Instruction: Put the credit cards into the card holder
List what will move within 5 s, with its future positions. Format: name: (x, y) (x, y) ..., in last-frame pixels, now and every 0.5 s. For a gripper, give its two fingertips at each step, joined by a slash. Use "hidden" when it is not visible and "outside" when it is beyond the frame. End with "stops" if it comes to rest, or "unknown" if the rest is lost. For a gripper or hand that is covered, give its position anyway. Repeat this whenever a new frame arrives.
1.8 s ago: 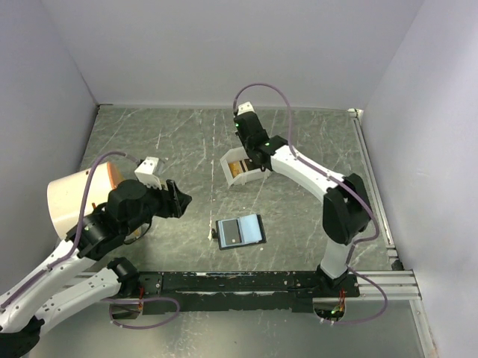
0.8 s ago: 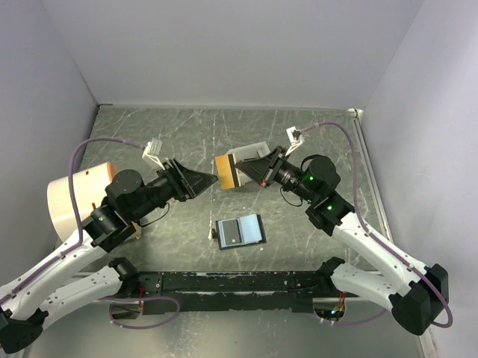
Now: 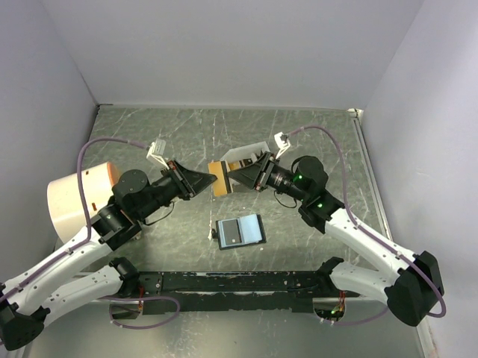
gold credit card with black stripe: (220, 178) (218, 194) (222, 209) (227, 223) (229, 226) (231, 229) stops
robot's left gripper: (215, 176)/(215, 176) (215, 191)/(215, 191) (220, 205)/(220, 205) (226, 221)/(226, 221) (227, 224)/(227, 224) (229, 225)/(229, 225) stops
robot's right gripper: (229, 173)/(232, 173) (245, 188)/(256, 189) (255, 214)/(267, 214) (255, 227)/(264, 228) (252, 233)/(256, 234) (251, 231)/(257, 231) (247, 225)/(251, 225) (250, 229)/(253, 229) stops

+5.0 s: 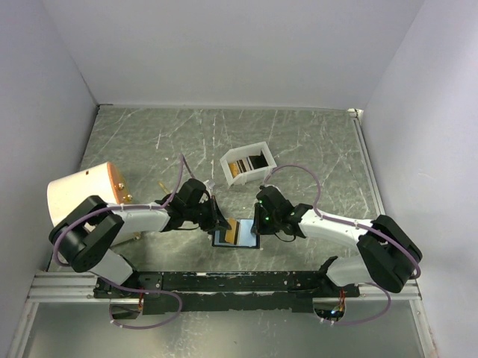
gold credit card with black stripe: (233, 231) (233, 231) (234, 231) (235, 230) (235, 230) (236, 230) (237, 230) (238, 230) (238, 230) (240, 231) (244, 232)

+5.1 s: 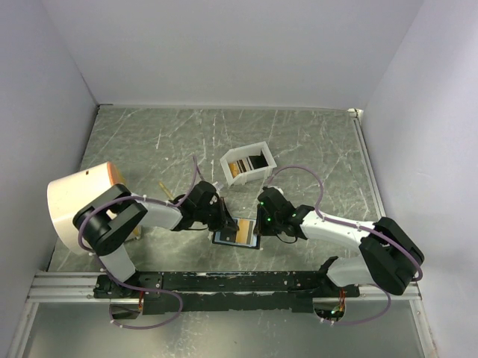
robot's left gripper: (238, 229)/(238, 229) (241, 230)/(242, 230) (228, 226)/(238, 223) (218, 225)/(231, 221) (214, 225)/(228, 221) (219, 225)/(231, 221) (229, 223)/(240, 219) (227, 224)/(236, 221) (213, 216)/(225, 213) (196, 198)/(218, 199) (178, 190)/(202, 193)
robot's right gripper: (254, 231)/(257, 232) (254, 231)/(257, 232) (252, 230)/(255, 230) (251, 228)/(254, 228) (251, 228)/(254, 228) (251, 228)/(254, 228) (250, 228)/(254, 228) (253, 223)/(260, 223) (245, 187)/(257, 186) (241, 154)/(259, 150) (229, 166)/(250, 158)

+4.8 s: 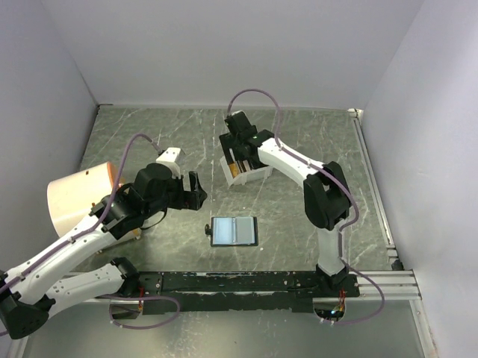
robot's left gripper: (182, 191)/(206, 194) (175, 190)/(199, 192) (171, 189)/(196, 192) stops
robot's right gripper: (232, 159)/(251, 153) (227, 167)/(249, 159) (231, 164)/(249, 157) (233, 165)/(254, 156) (235, 169)/(255, 160) (244, 164)/(260, 155) (248, 160)/(265, 149) (252, 159)/(272, 148) (257, 159)/(277, 149) (265, 157)/(279, 151) (265, 161)/(286, 152)

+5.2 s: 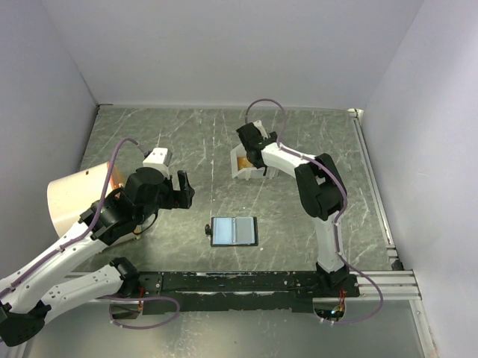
robot's right gripper: (266, 163)/(282, 156) (256, 162)/(271, 155) (257, 162)/(276, 153) (259, 158)/(275, 151) (258, 157)/(267, 152) (257, 161)/(264, 157) (261, 157)/(263, 156) (261, 157)/(263, 156) (261, 156)/(263, 155) (260, 154)/(261, 154) (258, 144)/(259, 144)

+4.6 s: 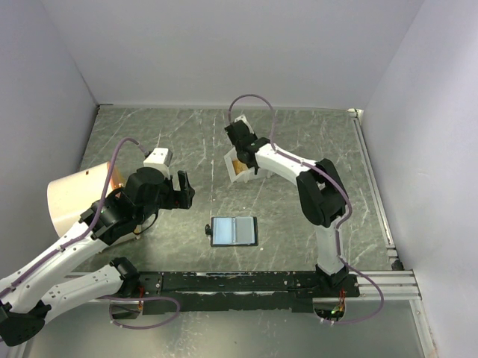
silver credit card: hidden (253, 159) (250, 174) (244, 202) (242, 220) (241, 227) (239, 228) stops
robot's left gripper: (168, 188)/(193, 190) (186, 195)/(194, 196) (210, 213)/(210, 213) (210, 227)/(210, 227) (211, 235)/(211, 235) stops
robot's right gripper: (259, 153)/(260, 153) (258, 144)/(259, 144) (252, 169)/(254, 169) (244, 200)/(245, 201) (242, 212)/(243, 212) (244, 220)/(245, 220) (242, 222)/(243, 222) (242, 224)/(242, 224) stops

